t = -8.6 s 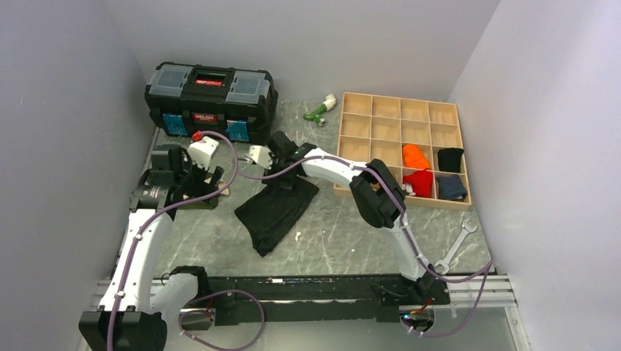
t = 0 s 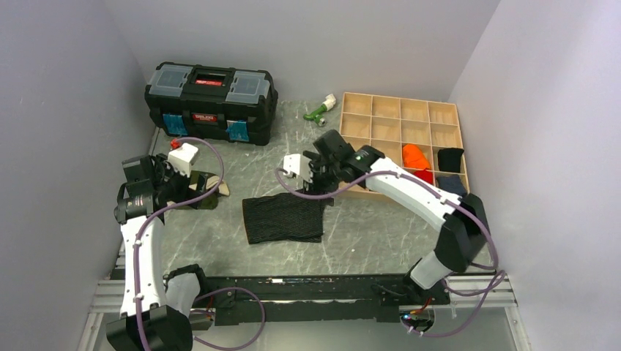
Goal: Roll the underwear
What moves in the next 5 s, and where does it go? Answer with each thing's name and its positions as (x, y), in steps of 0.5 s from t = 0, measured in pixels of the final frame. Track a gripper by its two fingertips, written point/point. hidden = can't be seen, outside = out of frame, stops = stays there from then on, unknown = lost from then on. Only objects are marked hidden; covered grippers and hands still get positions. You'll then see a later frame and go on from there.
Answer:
robot's left gripper: (179, 178)/(206, 190) (182, 178)/(208, 189) (183, 178)/(209, 189) (185, 178)/(211, 189) (186, 178)/(211, 189) (193, 188)/(216, 204) (227, 207)/(239, 232) (250, 226)/(251, 249) (254, 231)/(253, 250) (253, 234)/(252, 249) (256, 237)/(255, 244)
robot's right gripper: (315, 201)/(317, 174) (321, 241)/(319, 220) (314, 243)/(312, 226) (315, 245)/(313, 233) (314, 242)/(314, 235) (314, 238)/(314, 237) (311, 230)/(311, 229) (311, 224)/(311, 224) stops

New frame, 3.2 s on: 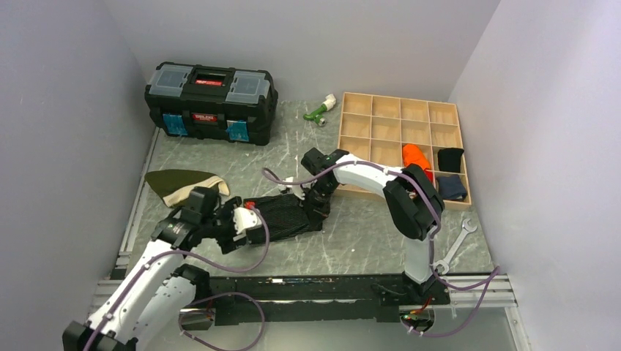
robot's left gripper: (240, 216)/(246, 241) (254, 229)/(254, 251) (253, 233)/(252, 251) (255, 235)/(254, 246) (256, 239)/(256, 240) (254, 242)/(254, 242) (254, 245)/(254, 245) (252, 228)/(252, 228) (255, 220)/(255, 220) (254, 220)/(254, 220) (250, 210)/(250, 210)
robot's right gripper: (312, 227)/(312, 227) (312, 225)/(312, 224) (312, 225)/(312, 224) (312, 225)/(312, 224) (313, 225)/(313, 224) (314, 228)/(314, 227) (316, 225)/(316, 225) (312, 207)/(312, 206) (315, 203)/(315, 203) (314, 200)/(314, 200) (310, 192)/(310, 191)

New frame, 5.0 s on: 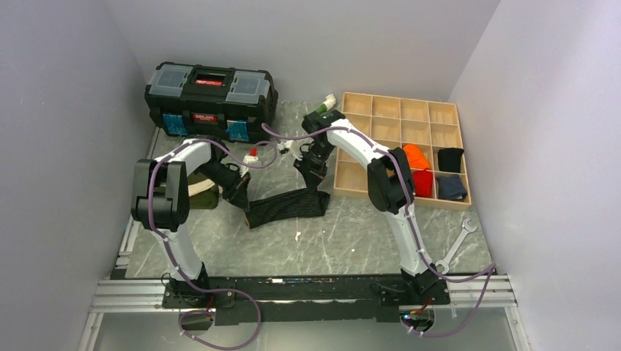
robot's left gripper: (250, 209)/(250, 209) (249, 206)/(249, 207) (248, 203)/(250, 207) (248, 198)/(250, 203) (245, 189)/(248, 195) (261, 200)/(263, 208) (256, 207)/(259, 214) (256, 207)/(259, 215) (254, 205)/(260, 220) (251, 193)/(261, 212) (238, 181)/(252, 202)
robot's right gripper: (310, 192)/(310, 192) (311, 194)/(311, 194) (312, 196)/(312, 196) (313, 198)/(313, 198) (311, 197)/(312, 195) (308, 193)/(311, 186) (306, 184)/(310, 175) (303, 200)/(306, 196) (304, 206)/(307, 202) (307, 198)/(310, 192) (314, 213)/(317, 207)

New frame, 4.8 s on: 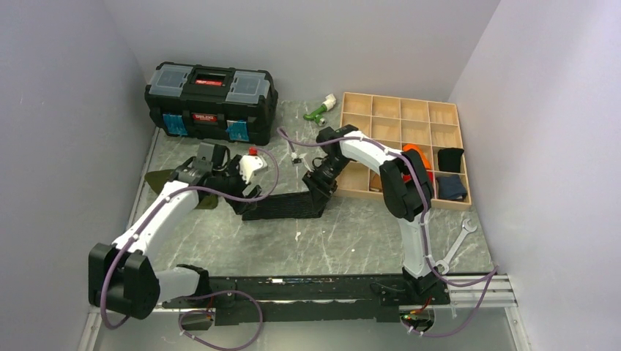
black striped underwear: (283, 206) (282, 199) (280, 194) (280, 192) (280, 190) (279, 191) (279, 191) (284, 198) (290, 204) (298, 207) (300, 207)
robot's left gripper: (244, 185)/(256, 206) (229, 180)/(245, 200) (221, 179)/(239, 199) (211, 177)/(233, 194) (178, 179)/(206, 188) (159, 184)/(188, 185) (156, 183)/(185, 184) (154, 178)/(184, 181) (155, 178)/(184, 181) (157, 178)/(186, 182) (180, 174)/(206, 186)
robot's right gripper: (314, 212)/(317, 206) (312, 210)/(316, 205) (307, 183)/(313, 173) (300, 164)/(306, 151) (260, 185)/(265, 172) (245, 204)/(247, 193) (247, 213)/(249, 206) (251, 218)/(251, 213) (273, 236)/(273, 231) (295, 247)/(294, 238) (296, 227)/(294, 212)

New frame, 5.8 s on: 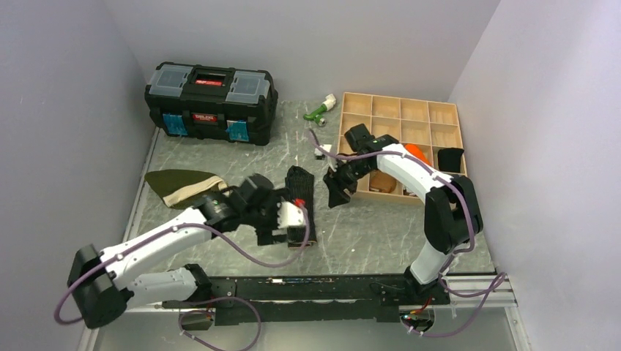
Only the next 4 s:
robot's left gripper: (281, 207)/(282, 236) (300, 229)/(294, 255) (300, 234)/(296, 252) (298, 237)/(296, 250) (298, 242)/(297, 245) (297, 242)/(297, 243) (293, 235)/(293, 236) (292, 229)/(292, 230) (296, 228)/(296, 228)
robot's right gripper: (329, 206)/(333, 194) (340, 198)/(345, 187) (342, 196)/(347, 186) (342, 196)/(347, 187) (342, 196)/(347, 187) (342, 196)/(346, 187) (344, 192)/(348, 181) (339, 210)/(341, 196) (321, 236)/(320, 221)

